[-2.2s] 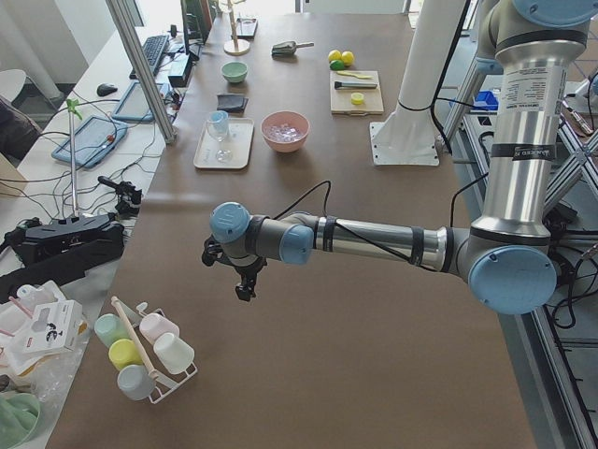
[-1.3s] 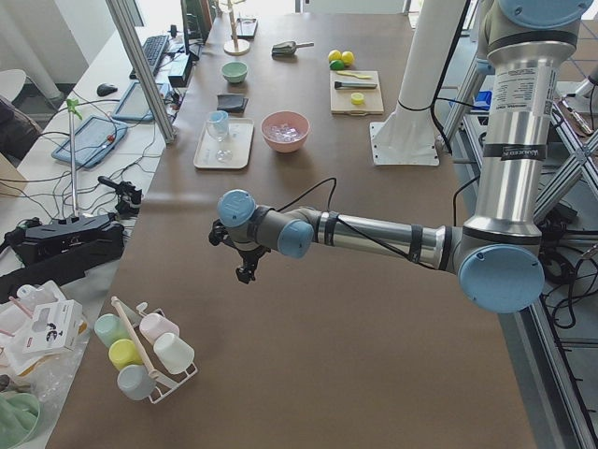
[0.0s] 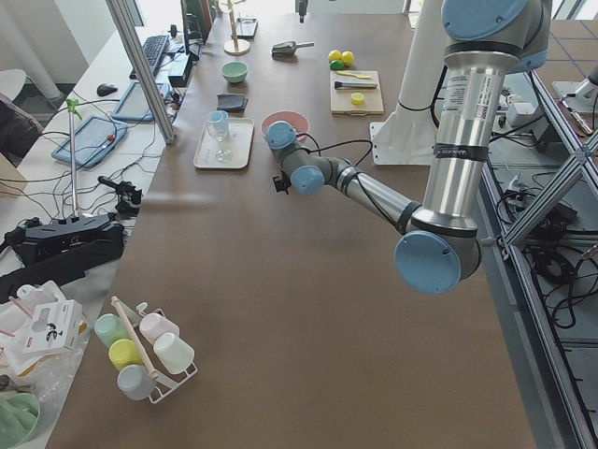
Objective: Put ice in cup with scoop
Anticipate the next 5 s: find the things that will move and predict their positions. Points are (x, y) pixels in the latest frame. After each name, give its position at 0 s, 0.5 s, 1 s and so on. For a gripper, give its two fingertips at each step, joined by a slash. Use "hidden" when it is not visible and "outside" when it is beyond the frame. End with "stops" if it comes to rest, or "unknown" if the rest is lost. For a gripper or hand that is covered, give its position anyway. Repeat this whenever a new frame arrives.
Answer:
robot's left gripper: (287, 192)/(310, 183) (287, 178)/(310, 172) (292, 166)/(315, 164) (294, 160)/(316, 160) (290, 157)/(312, 158) (286, 159)/(308, 158) (281, 161)/(303, 159) (277, 163)/(298, 161) (274, 161)/(296, 159) stops
robot's right gripper: (308, 36)/(310, 30) (308, 49)/(311, 42) (311, 56)/(312, 49) (312, 60)/(314, 53) (313, 62)/(314, 56) (314, 62)/(315, 56) (316, 63)/(316, 58) (317, 62)/(317, 60) (318, 62)/(318, 60) (318, 58)/(318, 57) (315, 47)/(314, 45)

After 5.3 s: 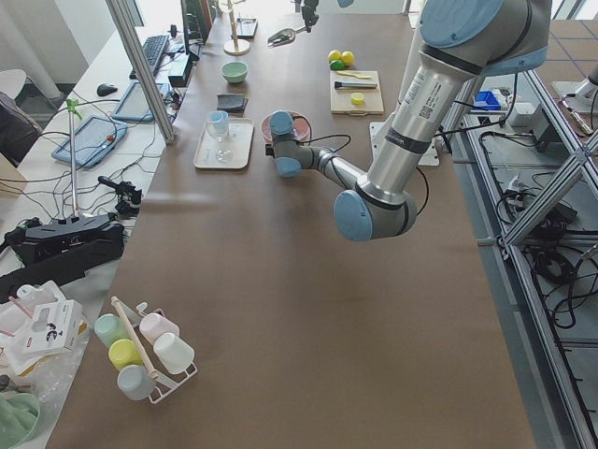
metal scoop: (285, 37) (285, 42) (286, 48) (287, 56) (290, 66) (289, 73) (286, 78) (283, 83) (284, 88) (285, 94) (286, 99)
robot's right gripper: (312, 43)/(309, 41) (306, 34)/(303, 33) (300, 37)/(296, 35) (303, 48)/(299, 47) (305, 56)/(301, 55) (303, 58)/(299, 58) (299, 63)/(295, 62) (296, 68)/(292, 68) (297, 74)/(292, 73) (298, 77)/(293, 76) (299, 82)/(294, 82)

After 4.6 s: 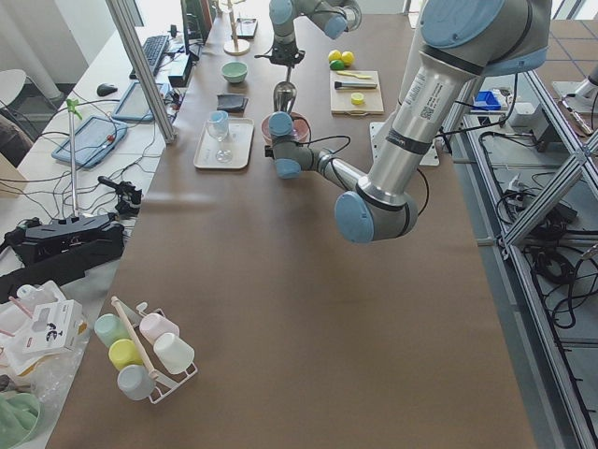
metal scoop: (285, 94) (287, 100) (287, 103) (287, 107) (285, 108) (284, 109) (283, 110) (281, 111) stops
robot's right gripper: (298, 78)/(293, 77) (298, 83)/(294, 83) (298, 87)/(294, 87) (298, 90)/(294, 89) (297, 92)/(292, 91) (296, 95)/(291, 94) (295, 97)/(291, 96) (294, 98)/(289, 97) (292, 101)/(287, 100) stops

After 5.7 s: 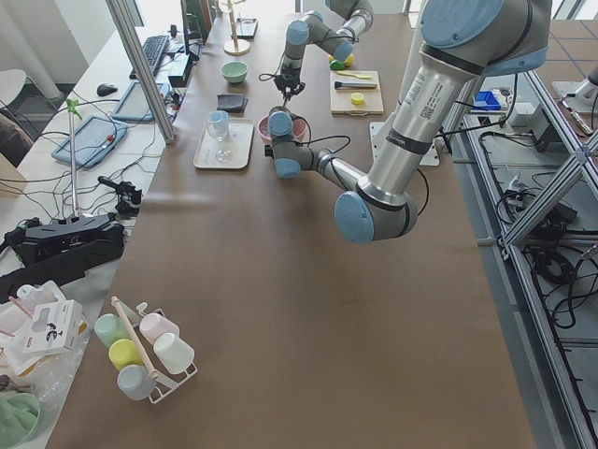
metal scoop: (279, 116) (283, 115) (286, 114) (289, 113) (286, 109) (277, 100) (266, 89) (255, 79) (248, 79) (241, 81) (236, 86)
robot's right gripper: (294, 109)/(289, 108) (298, 111)/(293, 110) (301, 111)/(297, 110) (302, 109)/(297, 109) (300, 107)/(296, 107) (297, 103)/(293, 102) (291, 96)/(287, 95) (283, 82)/(280, 80) (278, 81)/(276, 79) (271, 81)/(268, 80) (265, 81)/(262, 80)

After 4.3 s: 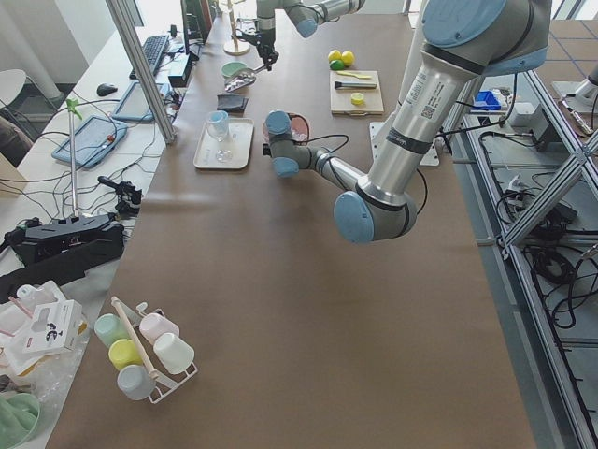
metal scoop: (243, 79) (238, 84) (233, 89) (232, 90) (230, 91) (230, 92) (231, 92) (240, 79) (252, 62) (263, 48) (272, 49)
robot's left gripper: (271, 156)/(293, 154) (272, 156)/(294, 153) (277, 151)/(300, 146) (274, 163)/(297, 155) (267, 181)/(288, 168) (246, 220)/(264, 198) (243, 281)/(254, 250) (253, 336)/(257, 300) (253, 344)/(257, 308) (252, 343)/(256, 307) (254, 338)/(258, 302)
robot's right gripper: (273, 82)/(271, 80) (267, 81)/(264, 80) (264, 81)/(261, 80) (261, 79)/(258, 78) (258, 80)/(255, 78) (257, 78)/(254, 77) (258, 77)/(254, 75) (260, 74)/(256, 73) (280, 63)/(278, 61) (299, 58)/(298, 56) (312, 59)/(312, 57)

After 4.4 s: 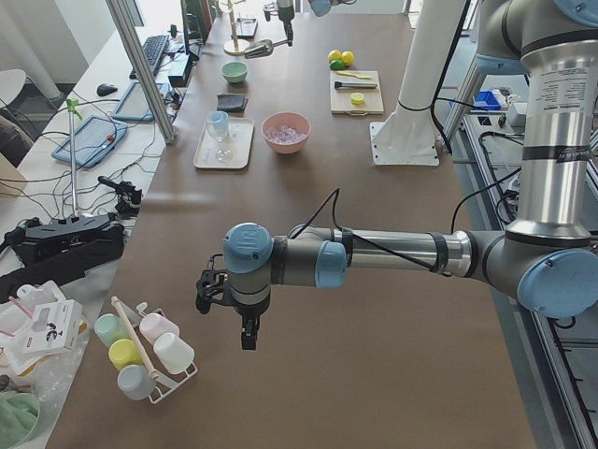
metal scoop: (263, 48) (271, 49) (279, 50) (285, 51) (286, 54) stops
robot's left gripper: (252, 343)/(256, 307) (254, 339)/(257, 303) (255, 332)/(258, 296) stops
robot's right gripper: (297, 58)/(296, 56) (311, 59)/(311, 57) (315, 63)/(315, 62) (316, 65)/(316, 63) (315, 66)/(316, 64) (315, 66)/(315, 61) (314, 61)/(314, 54) (312, 43)/(310, 37) (314, 28)/(312, 22) stops

